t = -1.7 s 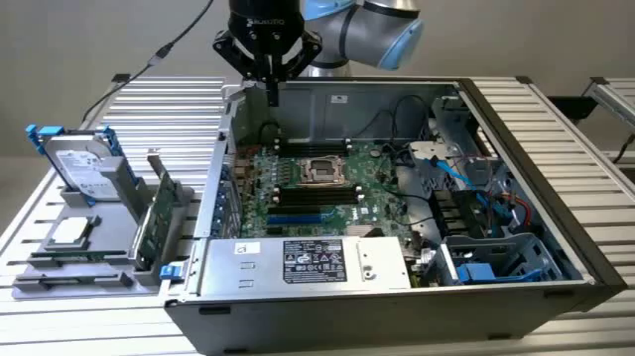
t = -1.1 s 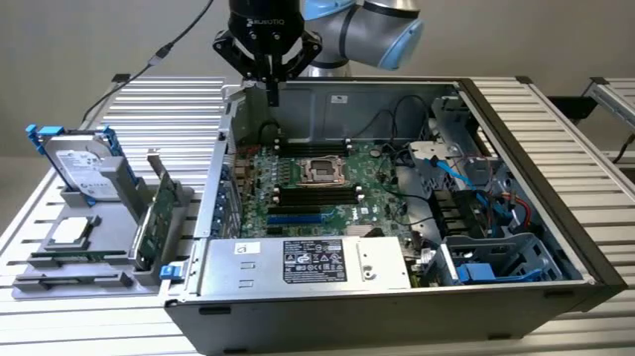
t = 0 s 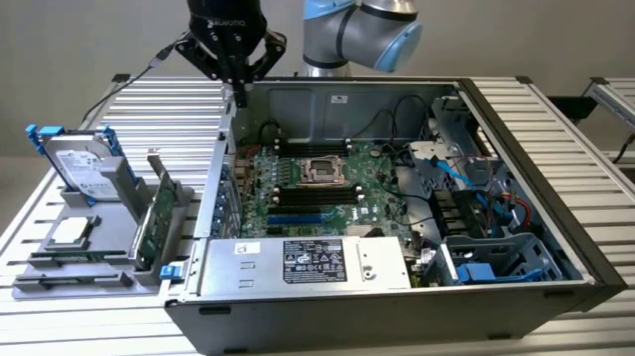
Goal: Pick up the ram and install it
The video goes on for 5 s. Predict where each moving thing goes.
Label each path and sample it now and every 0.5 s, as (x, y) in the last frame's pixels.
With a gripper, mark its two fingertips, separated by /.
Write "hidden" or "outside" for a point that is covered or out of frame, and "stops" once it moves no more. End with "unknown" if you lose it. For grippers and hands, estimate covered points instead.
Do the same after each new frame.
gripper: (243, 103)/(243, 103) (226, 105)/(226, 105) (209, 108)/(208, 108) (191, 111)/(191, 111) (174, 114)/(173, 114) (156, 119)/(156, 119) (145, 123)/(144, 123) (134, 128)/(134, 128) (126, 134)/(126, 134) (118, 140)/(117, 140) (109, 147)/(109, 147)

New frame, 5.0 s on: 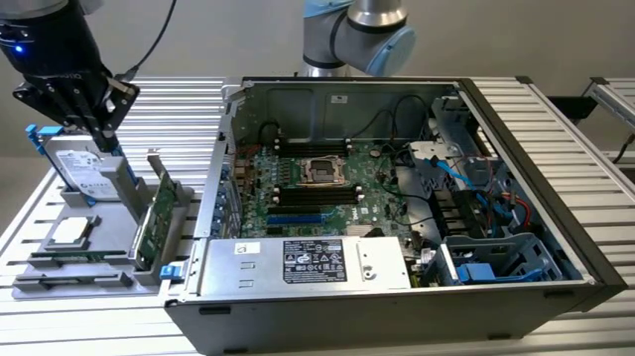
gripper: (109, 147)/(109, 147) (104, 153)/(104, 153) (98, 159)/(97, 159) (89, 164)/(89, 164) (81, 168)/(81, 168) (74, 173)/(73, 173) (67, 178)/(66, 178) (60, 184)/(60, 184) (54, 190)/(53, 190) (47, 196)/(46, 196) (39, 202)/(39, 202)

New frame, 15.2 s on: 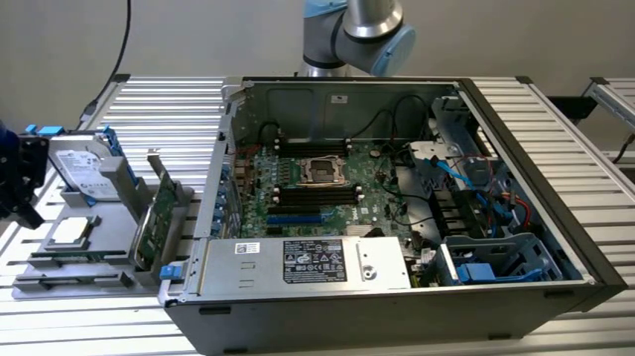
gripper: (32, 224)/(31, 225) (33, 225)/(32, 225) (34, 225)/(33, 226) (35, 226)/(34, 226) (35, 226)/(34, 227) (36, 223)/(33, 230) (41, 219)/(31, 237) (45, 224)/(35, 242) (48, 228)/(38, 246) (51, 232)/(41, 250) (54, 237)/(44, 255)

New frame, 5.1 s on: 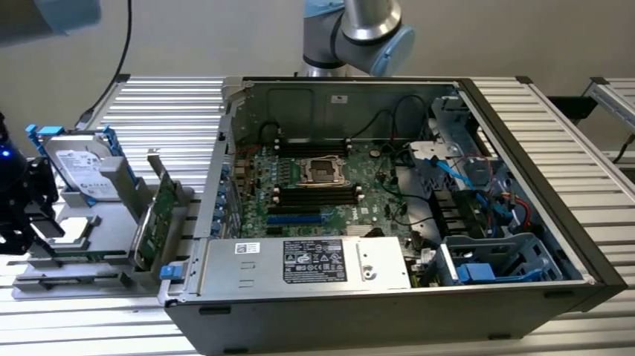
gripper: (54, 238)/(45, 256) (57, 243)/(48, 261) (60, 248)/(51, 266) (63, 253)/(54, 271) (66, 257)/(57, 275) (69, 262)/(59, 280) (71, 266)/(62, 284) (74, 270)/(65, 288) (77, 273)/(68, 291) stops

